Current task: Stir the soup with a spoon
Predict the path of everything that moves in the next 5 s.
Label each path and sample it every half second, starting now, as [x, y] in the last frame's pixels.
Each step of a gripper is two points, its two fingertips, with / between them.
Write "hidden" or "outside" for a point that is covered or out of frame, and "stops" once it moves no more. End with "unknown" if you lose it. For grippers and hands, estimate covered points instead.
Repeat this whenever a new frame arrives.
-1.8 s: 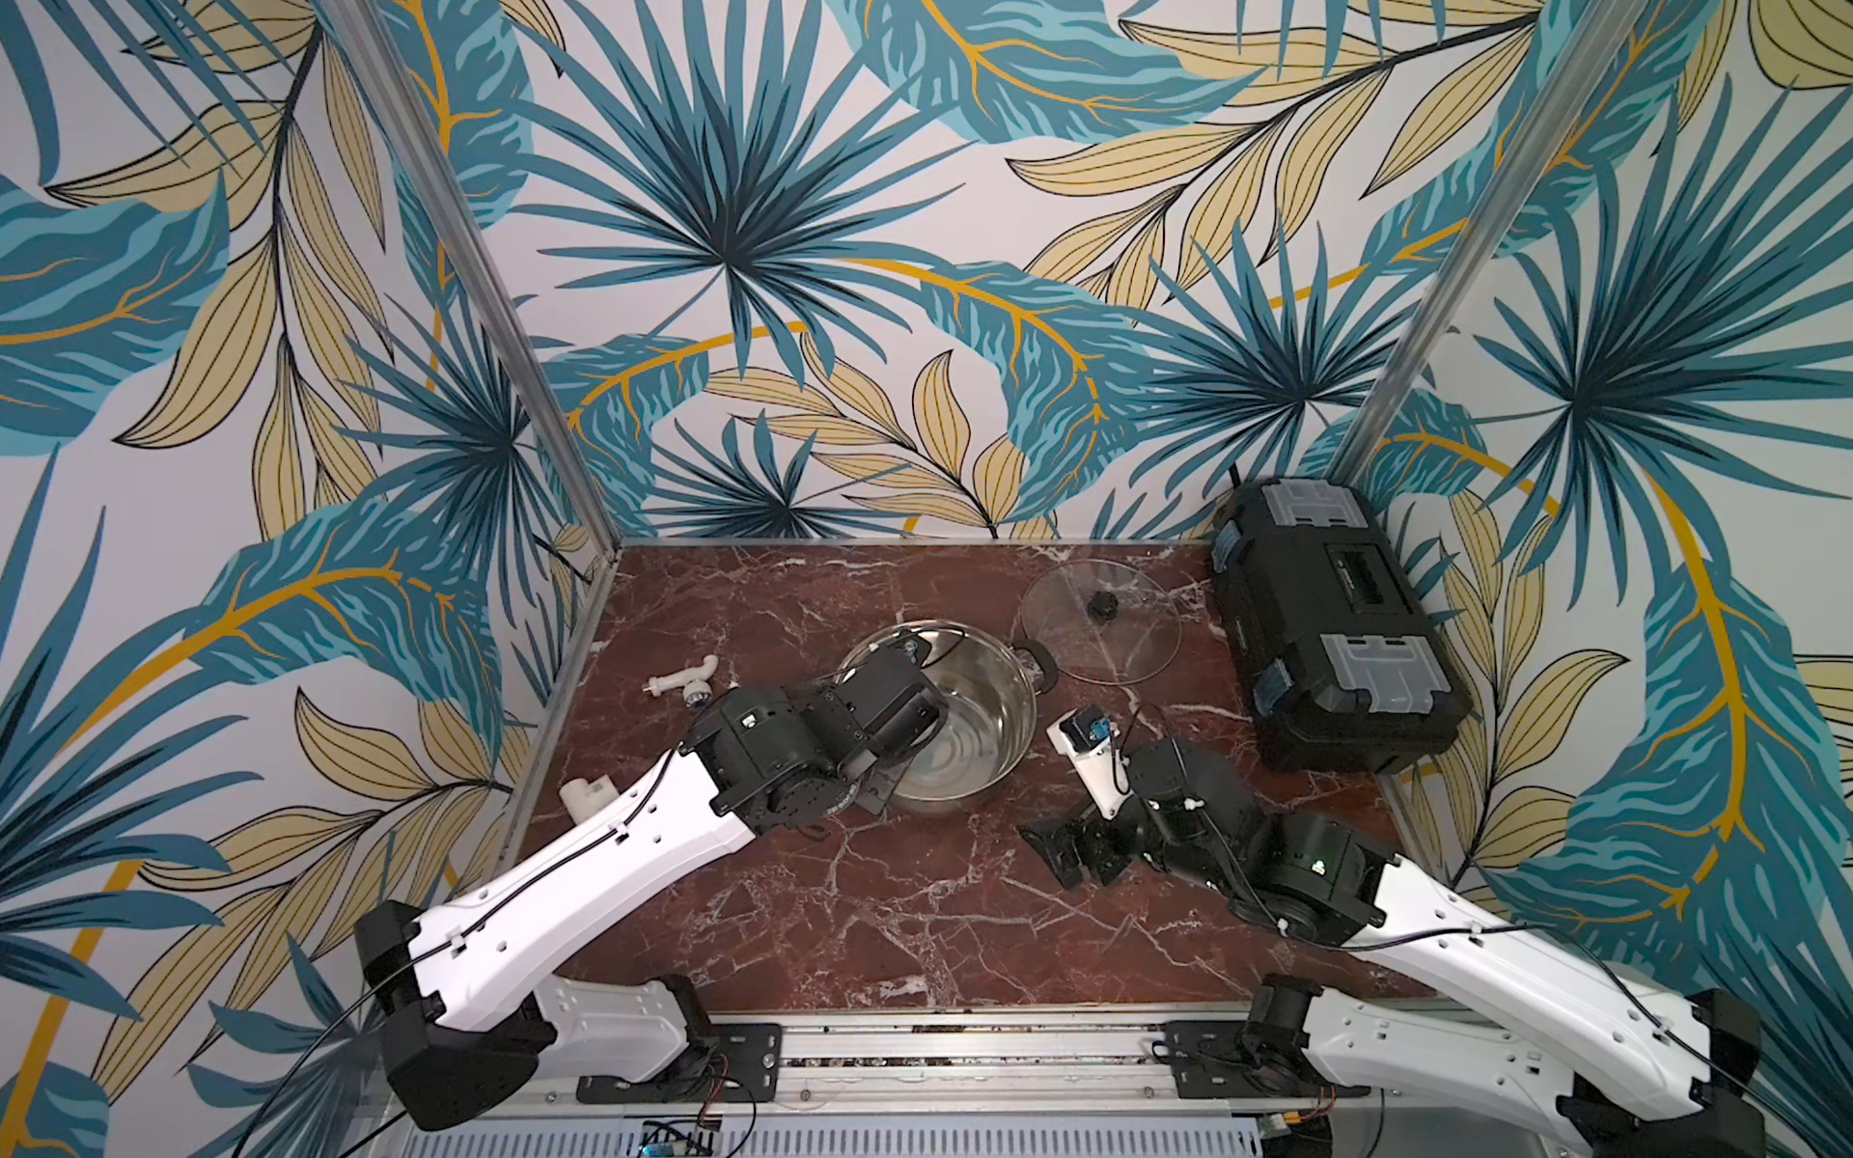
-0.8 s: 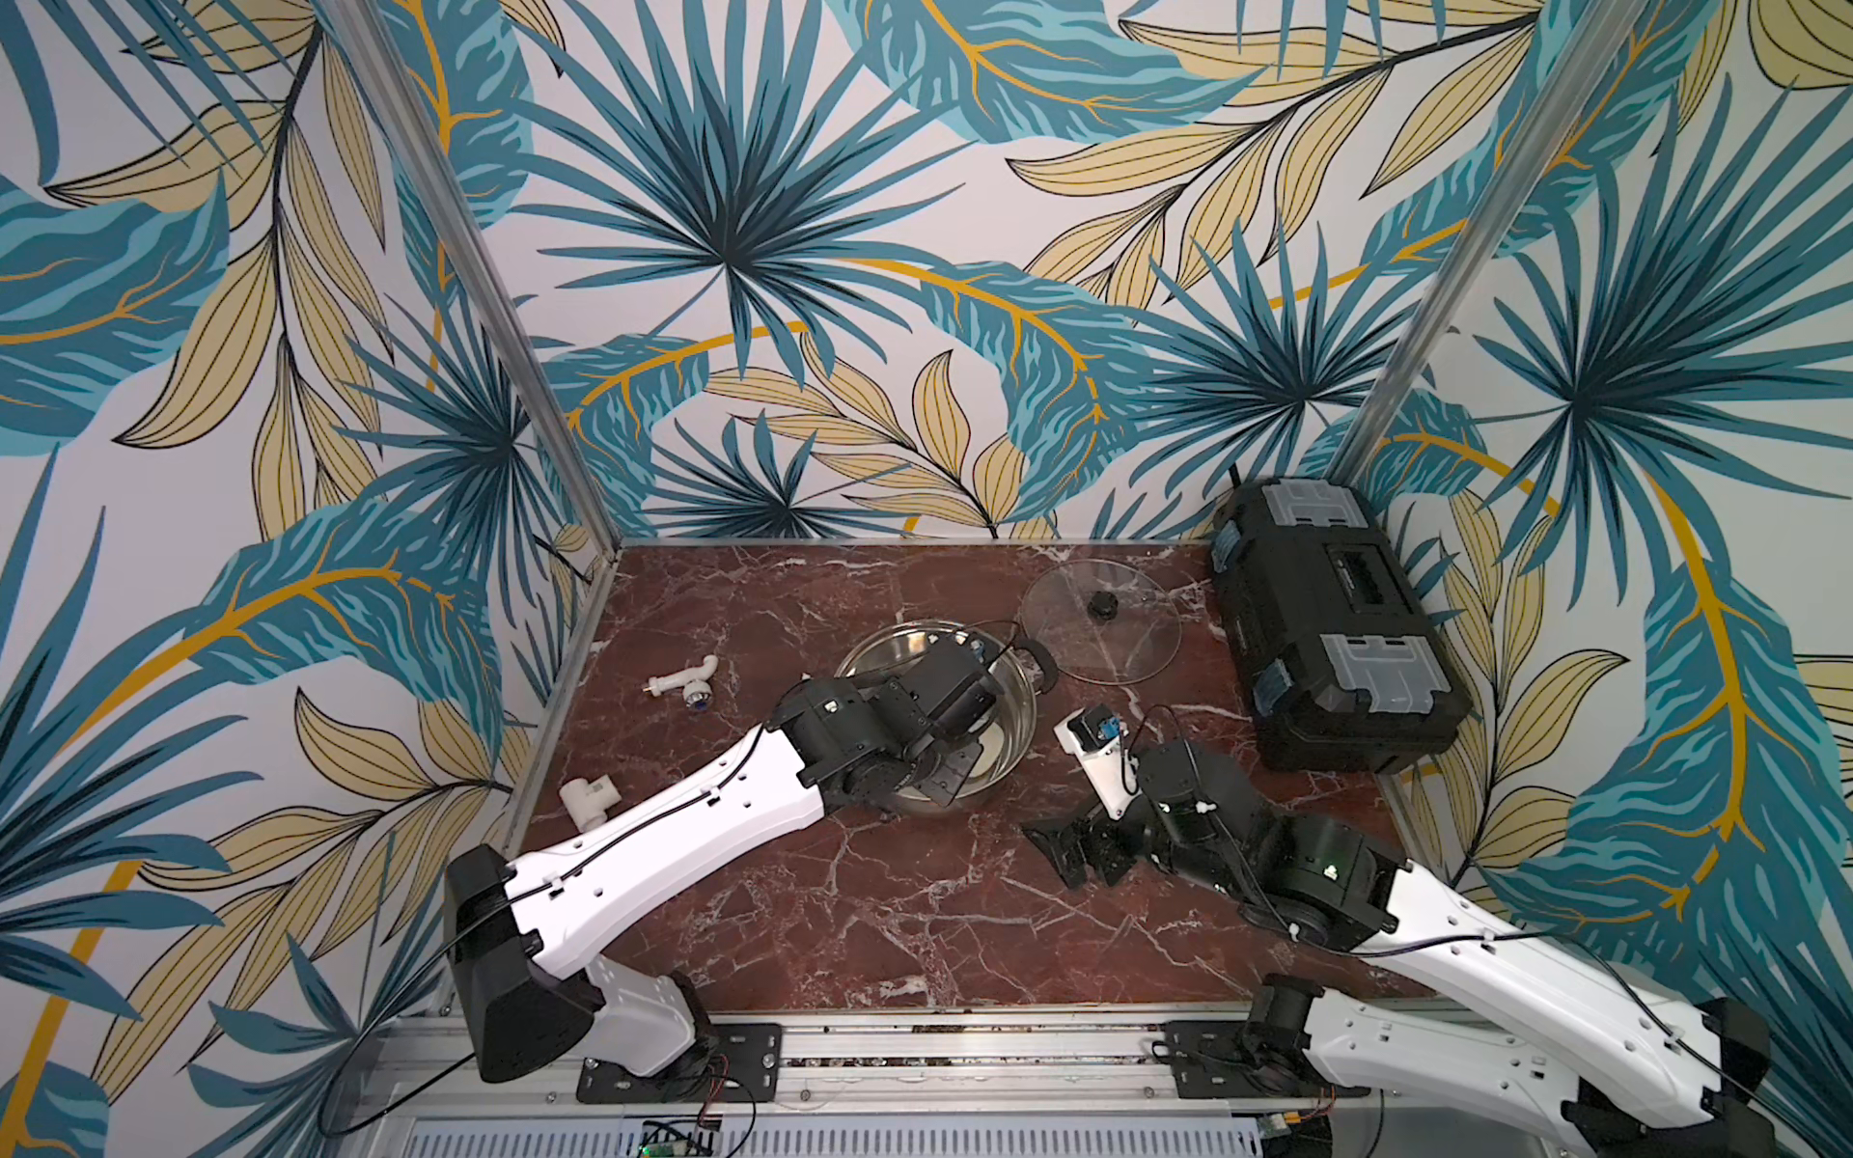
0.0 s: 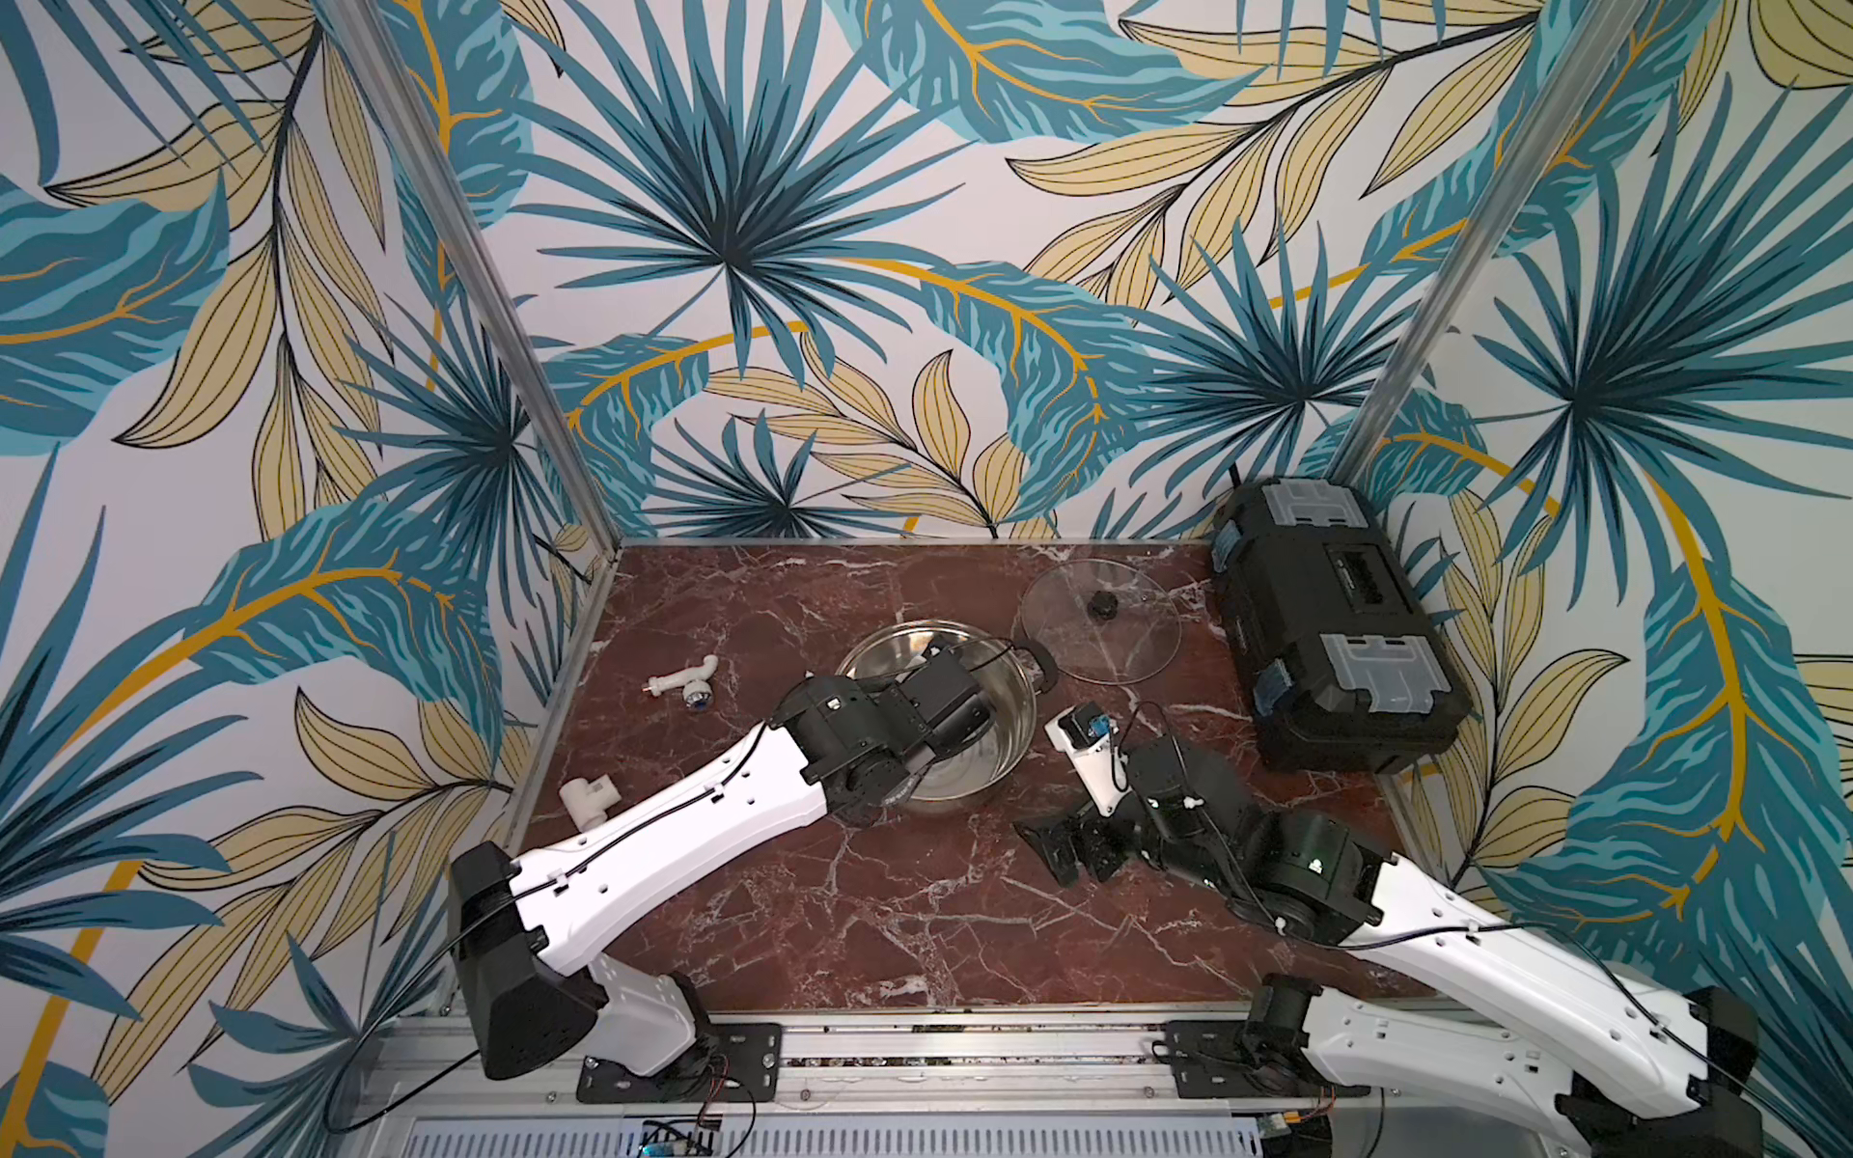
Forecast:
robot's left gripper: [873, 729]/[883, 736] [937, 715]/[947, 722] [875, 751]/[886, 758] [865, 711]/[876, 717] [938, 723]/[948, 729] [876, 757]/[886, 764] [887, 710]/[897, 717] [933, 723]/[944, 730] [866, 736]/[877, 742] [906, 711]/[916, 717] [920, 737]/[931, 744]

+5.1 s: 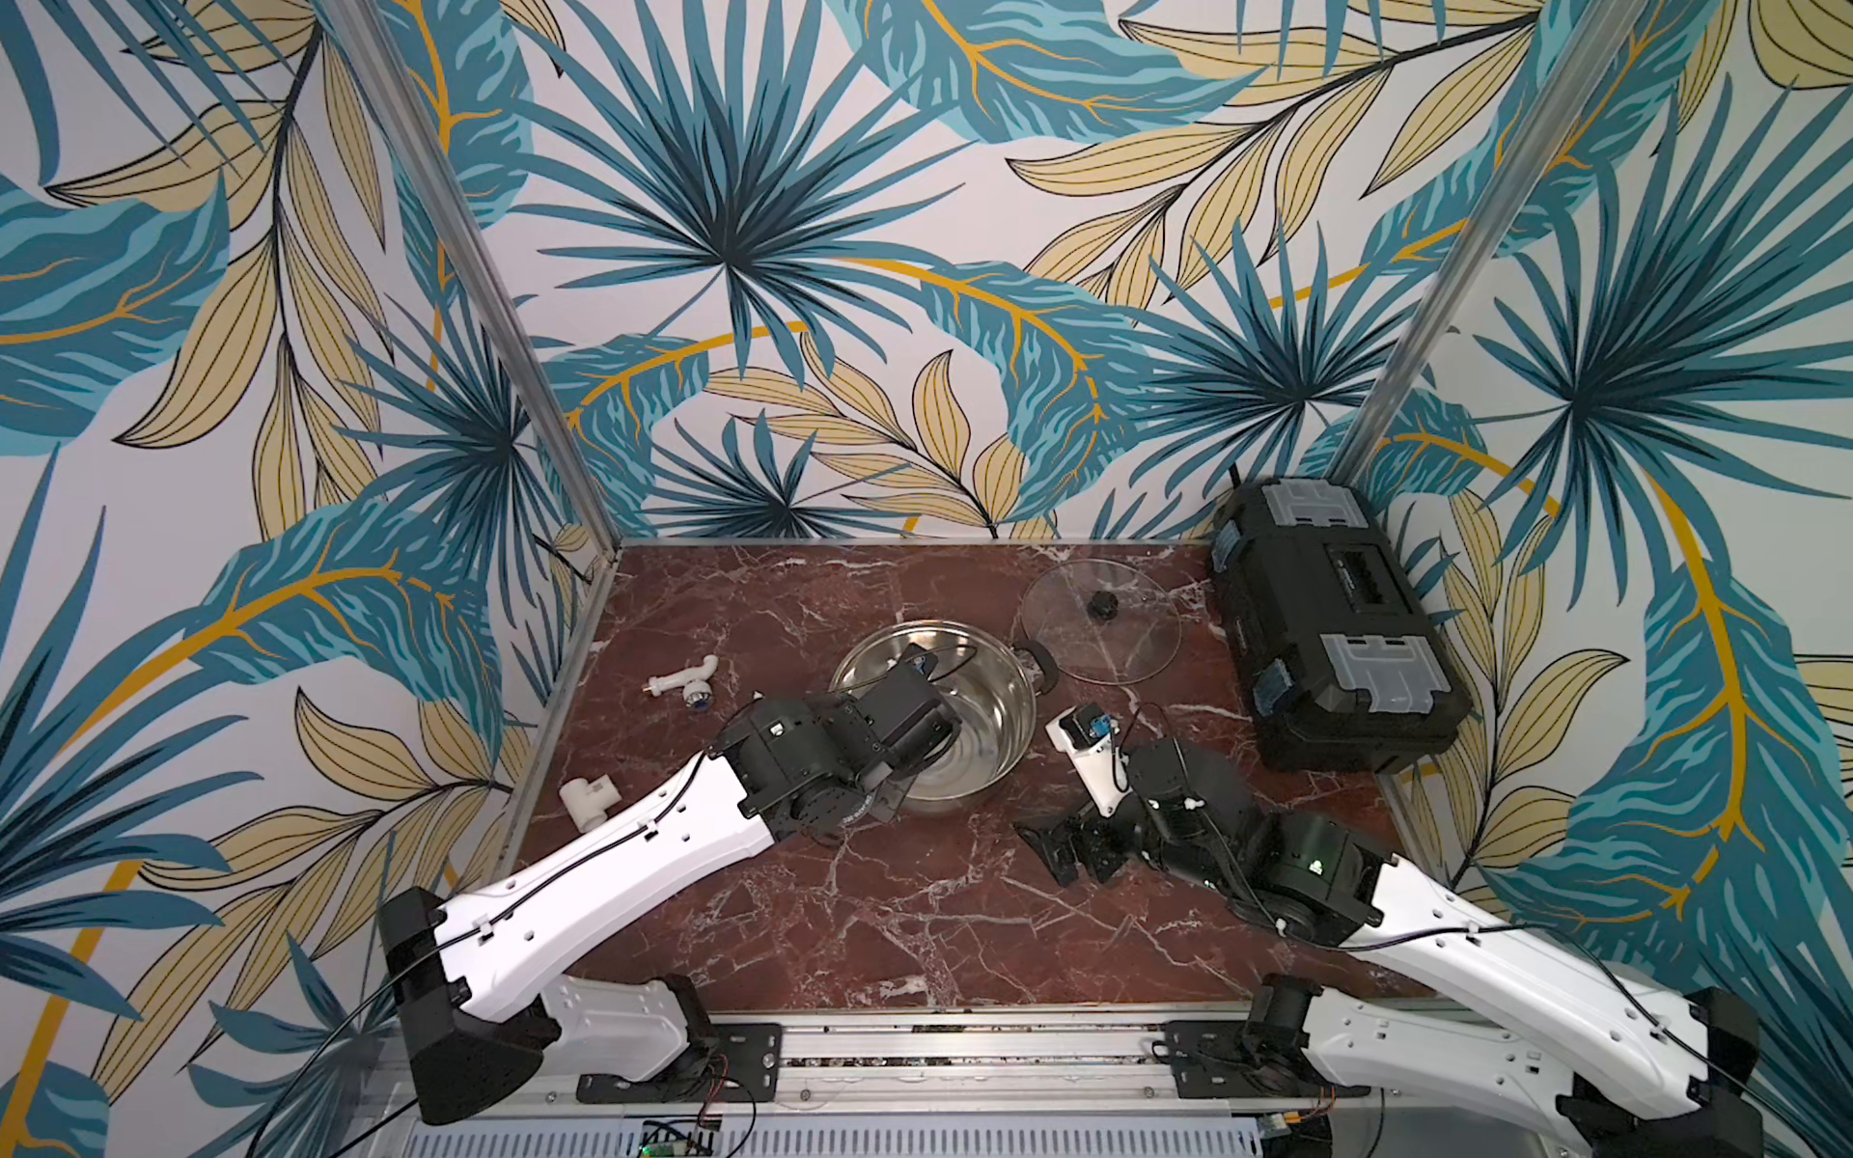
cream ladle with grey handle: hidden hidden hidden hidden hidden [953, 750] hidden hidden [944, 735] [941, 736] [1013, 801]
robot's left gripper: [909, 742]/[920, 748] [849, 722]/[860, 728] [925, 707]/[936, 714] [882, 757]/[893, 763] [866, 714]/[877, 720] [943, 729]/[953, 736] [852, 755]/[863, 762] [889, 706]/[899, 713] [920, 732]/[931, 737] [858, 707]/[871, 711] [960, 829]/[969, 831]
robot's right gripper: [1020, 820]/[1082, 767] [1015, 821]/[1076, 768] [1030, 817]/[1092, 764] [1028, 818]/[1091, 766] [1022, 821]/[1084, 768] [1028, 820]/[1090, 767] [1027, 820]/[1089, 768] [1036, 818]/[1098, 766] [1048, 822]/[1111, 769] [1073, 798]/[1144, 755] [1162, 787]/[1245, 752]

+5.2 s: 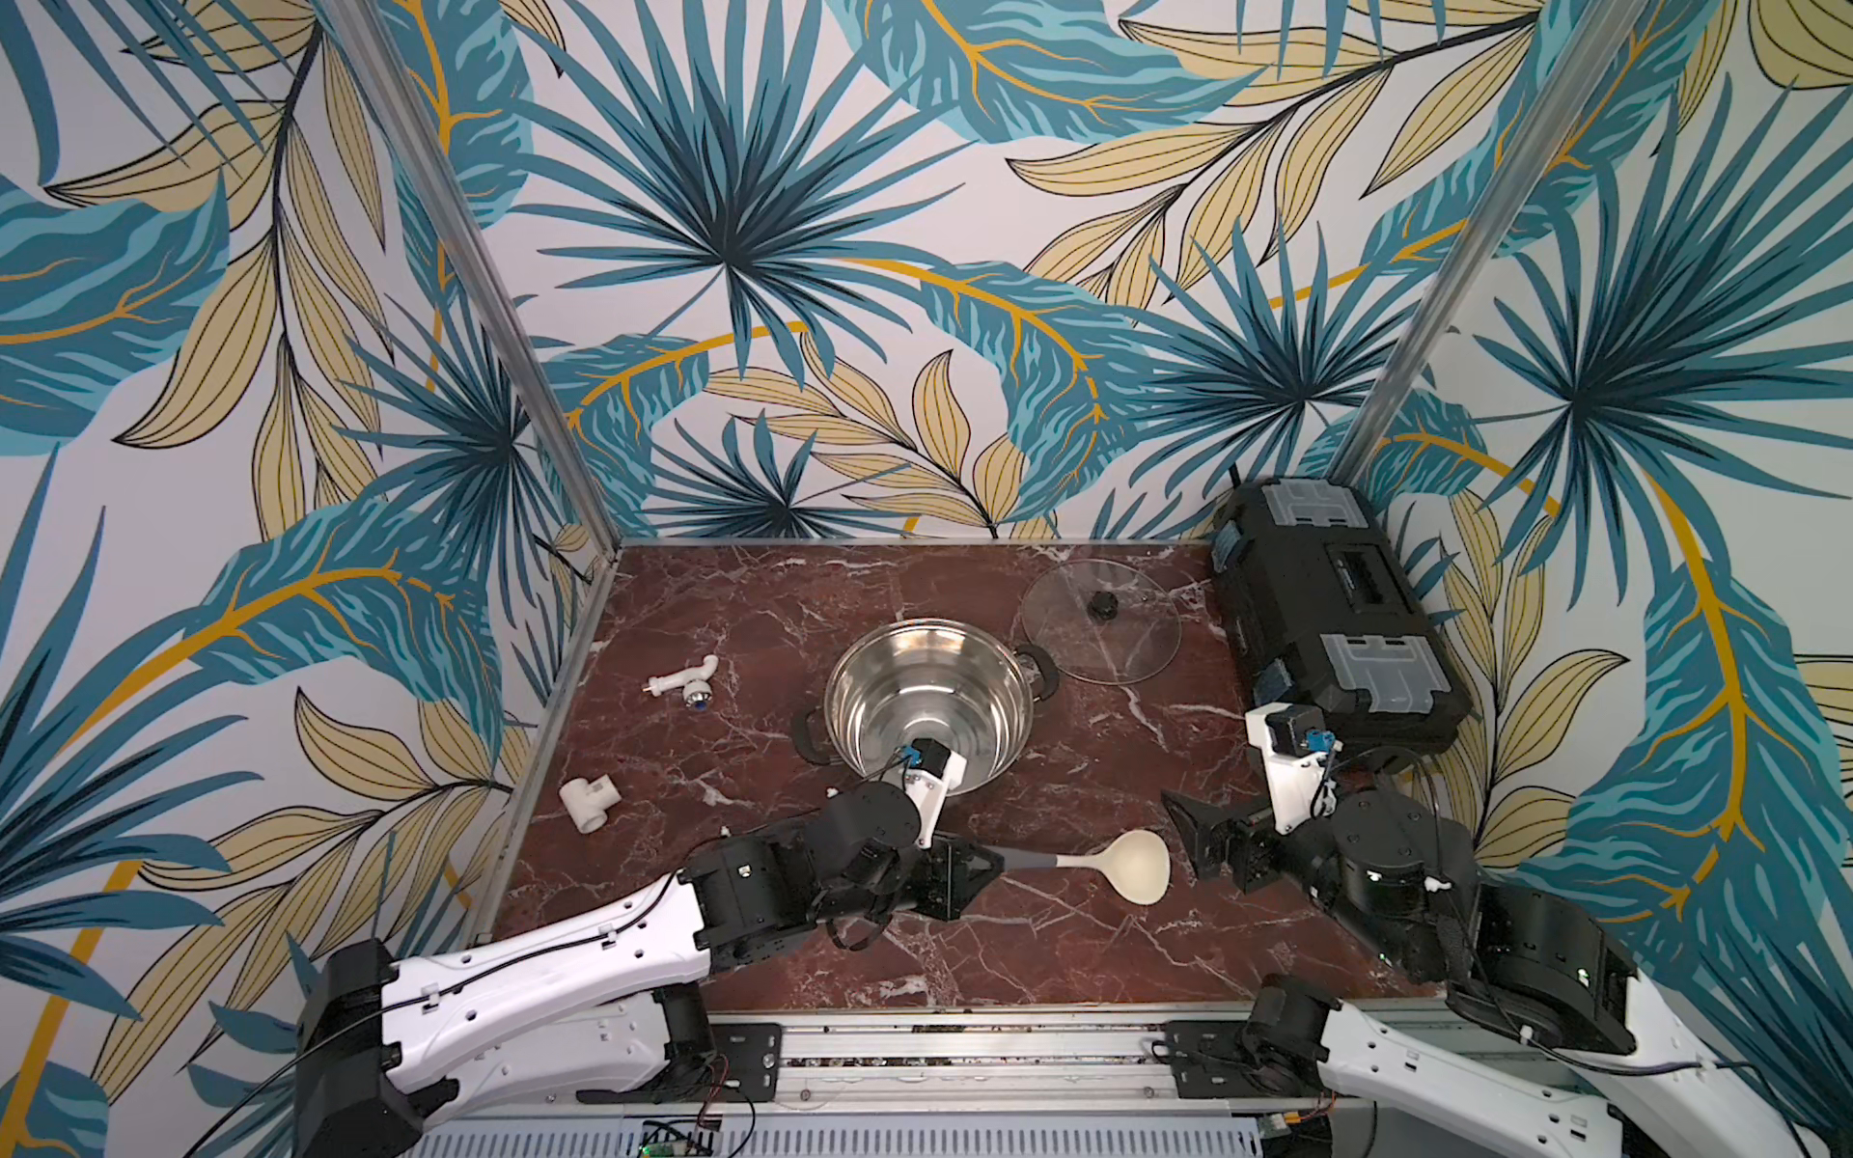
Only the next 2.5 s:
cream ladle with grey handle: [1054, 863] [1029, 867] [1010, 871] stops
robot's left gripper: [991, 860]/[1000, 862] [931, 866]/[981, 864] [763, 781]/[849, 784] [716, 712]/[805, 728] [664, 725]/[743, 717] [695, 695]/[769, 696]
robot's right gripper: [1163, 789]/[1246, 755] [1150, 800]/[1231, 765] [1120, 788]/[1203, 759] [1140, 731]/[1222, 714] [1148, 709]/[1223, 703] [1158, 688]/[1230, 688]

